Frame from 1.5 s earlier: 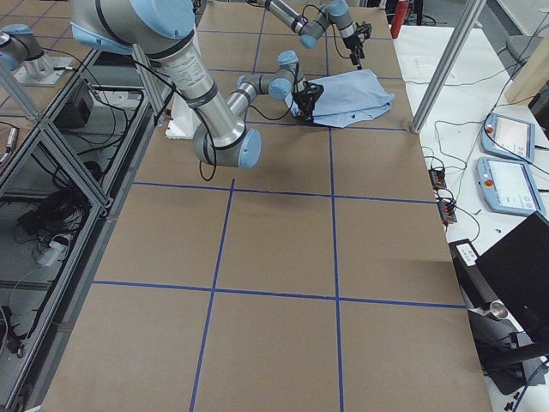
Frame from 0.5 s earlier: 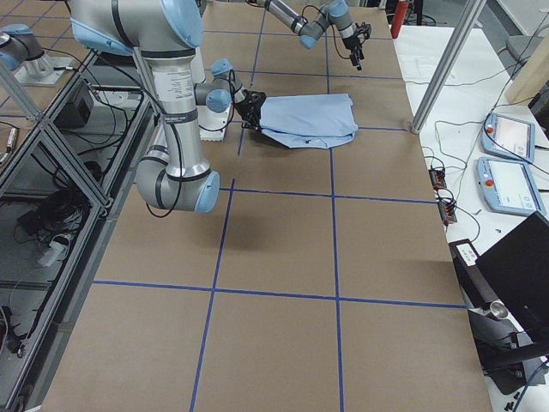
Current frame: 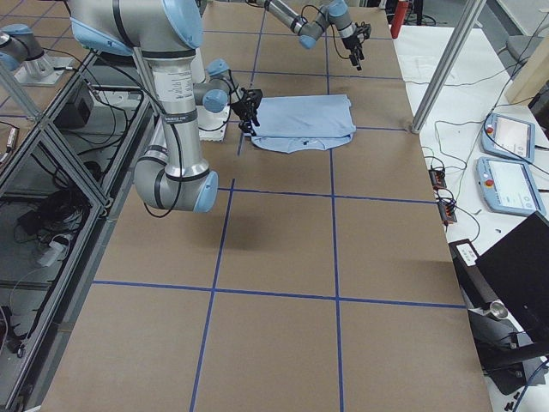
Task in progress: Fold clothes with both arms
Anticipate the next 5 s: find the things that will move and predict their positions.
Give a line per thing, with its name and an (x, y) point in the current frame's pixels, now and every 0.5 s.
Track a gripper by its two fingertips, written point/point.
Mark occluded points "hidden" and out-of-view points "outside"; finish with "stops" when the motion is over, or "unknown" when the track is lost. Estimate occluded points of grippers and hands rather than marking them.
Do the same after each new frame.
robot's right gripper: (258, 127)/(255, 136) (250, 121)/(252, 134) (247, 120)/(251, 133) (248, 124)/(251, 132) (247, 125)/(250, 132) (246, 125)/(249, 131) (248, 127)/(248, 128) (250, 124)/(250, 124) (249, 140)/(249, 141) (247, 147)/(247, 150) (258, 125)/(259, 138)

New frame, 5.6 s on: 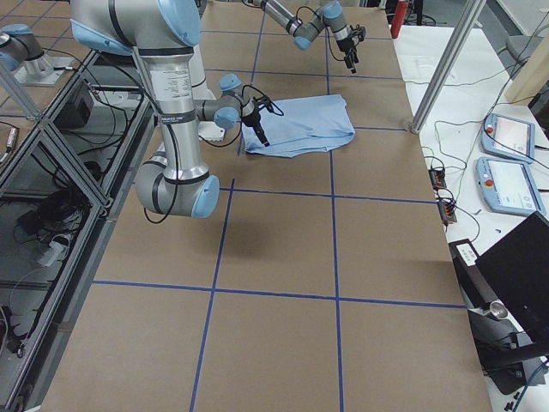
robot's left gripper: (356, 65)/(354, 74) (356, 66)/(353, 75) (355, 66)/(353, 76) (354, 67)/(352, 77) (354, 67)/(352, 77) (354, 67)/(352, 77) (354, 67)/(351, 76) (351, 68)/(350, 76) (315, 74)/(314, 78) (276, 87)/(277, 89) (255, 101)/(258, 103)
robot's right gripper: (262, 134)/(268, 146) (260, 143)/(263, 150) (262, 142)/(265, 147) (263, 143)/(265, 147) (264, 142)/(264, 142) (262, 150)/(262, 150) (261, 147)/(261, 154) (264, 128)/(265, 145) (274, 121)/(272, 140) (279, 121)/(276, 140) (280, 122)/(276, 141)

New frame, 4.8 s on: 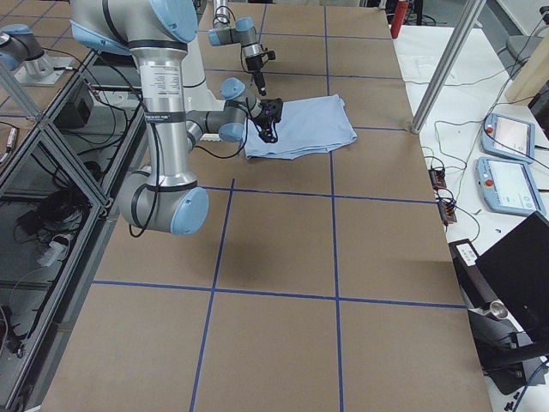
robot's left gripper: (262, 95)/(264, 97) (247, 105)/(249, 108) (244, 108)/(246, 110) (243, 110)/(246, 112) stops
robot's right gripper: (279, 121)/(276, 141) (280, 122)/(277, 141) (280, 123)/(277, 142) (280, 123)/(277, 142) (280, 124)/(277, 143) (281, 128)/(276, 146) (273, 135)/(265, 151) (261, 140)/(252, 154) (256, 143)/(246, 156) (260, 140)/(251, 153) (261, 139)/(254, 150)

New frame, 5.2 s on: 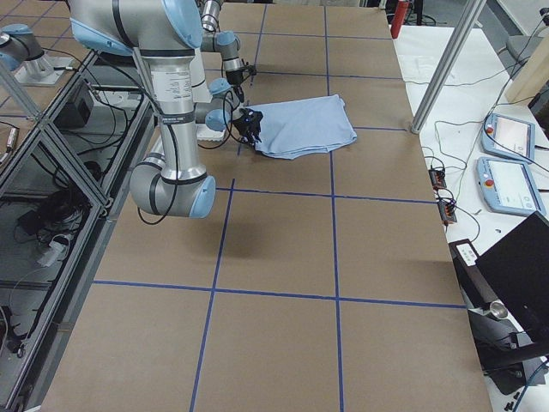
robot's left gripper: (243, 112)/(243, 112) (243, 108)/(243, 108) (240, 82)/(240, 82) (256, 64)/(256, 64) (287, 74)/(287, 74) (303, 87)/(303, 87) (310, 95)/(310, 95) (311, 94)/(311, 95) (312, 89)/(313, 94) stops
robot's right gripper: (260, 143)/(257, 147) (259, 139)/(259, 140) (253, 115)/(252, 116) (255, 106)/(254, 107) (283, 108)/(282, 109) (307, 118)/(306, 119) (322, 125)/(321, 125) (325, 127)/(324, 128) (325, 118)/(321, 130) (311, 118)/(311, 132) (312, 124)/(314, 136)

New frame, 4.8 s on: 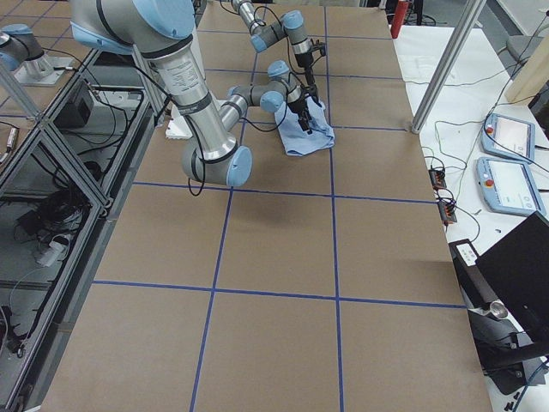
robot's left gripper: (313, 85)/(313, 93) (313, 85)/(313, 92) (313, 84)/(313, 92) (310, 86)/(310, 94) (297, 98)/(296, 106) (299, 100)/(299, 109) (309, 99)/(310, 109) (336, 88)/(338, 99) (346, 79)/(348, 89) (342, 77)/(342, 86) (341, 77)/(342, 86)
robot's right gripper: (310, 121)/(311, 134) (319, 128)/(320, 139) (343, 134)/(344, 145) (367, 131)/(367, 144) (368, 130)/(368, 143) (368, 130)/(368, 144) (367, 130)/(368, 144) (367, 131)/(368, 145) (360, 126)/(360, 141) (342, 123)/(338, 136) (335, 133)/(333, 141)

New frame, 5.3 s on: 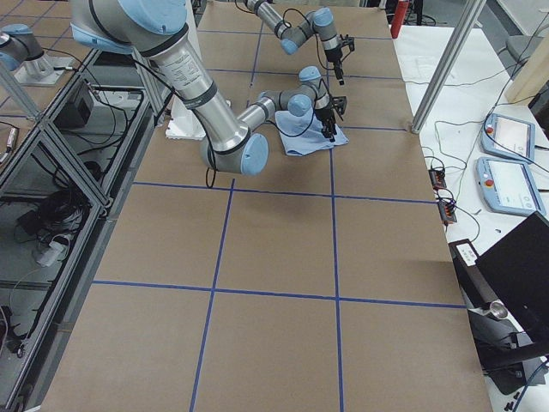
light blue shirt: (308, 128) (312, 130) (316, 133) stops
robot's left gripper: (341, 77)/(342, 86) (341, 77)/(341, 86) (341, 78)/(341, 86) (340, 78)/(340, 86) (340, 77)/(340, 86) (334, 66)/(331, 75) (330, 30)/(324, 40) outside/(316, 4) outside/(304, 2) outside/(300, 1) outside
robot's right gripper: (335, 135)/(333, 142) (335, 139)/(335, 140) (344, 143)/(344, 143) (348, 148)/(348, 148) (352, 143)/(351, 150) (356, 142)/(359, 155) (351, 181)/(358, 200) (323, 240)/(331, 266) (285, 275)/(287, 306) (278, 277)/(278, 308) (278, 275)/(279, 305)

